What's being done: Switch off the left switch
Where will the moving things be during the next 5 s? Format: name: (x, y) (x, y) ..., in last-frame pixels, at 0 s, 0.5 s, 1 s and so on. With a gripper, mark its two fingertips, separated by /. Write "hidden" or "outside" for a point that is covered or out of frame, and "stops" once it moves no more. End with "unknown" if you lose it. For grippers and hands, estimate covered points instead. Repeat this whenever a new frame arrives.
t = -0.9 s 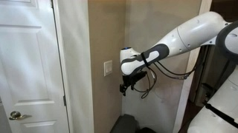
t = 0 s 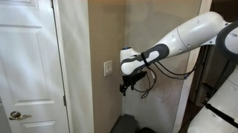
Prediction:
gripper: (132, 90)/(125, 95) (132, 90)/(125, 95) (132, 90)/(125, 95) (132, 90)/(125, 95) (132, 90)/(125, 95) (133, 87)/(127, 93) (130, 81)/(127, 88) (130, 81)/(127, 85) (126, 80)/(124, 81) (120, 76)/(120, 76) (112, 75)/(112, 75)

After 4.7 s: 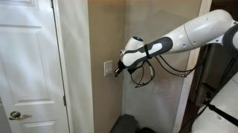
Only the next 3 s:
gripper: (116, 76)/(116, 77) (112, 75)/(112, 75) (111, 72)/(111, 72) (109, 72)/(109, 72) (109, 72)/(109, 72) (113, 73)/(113, 73) (117, 76)/(116, 76)

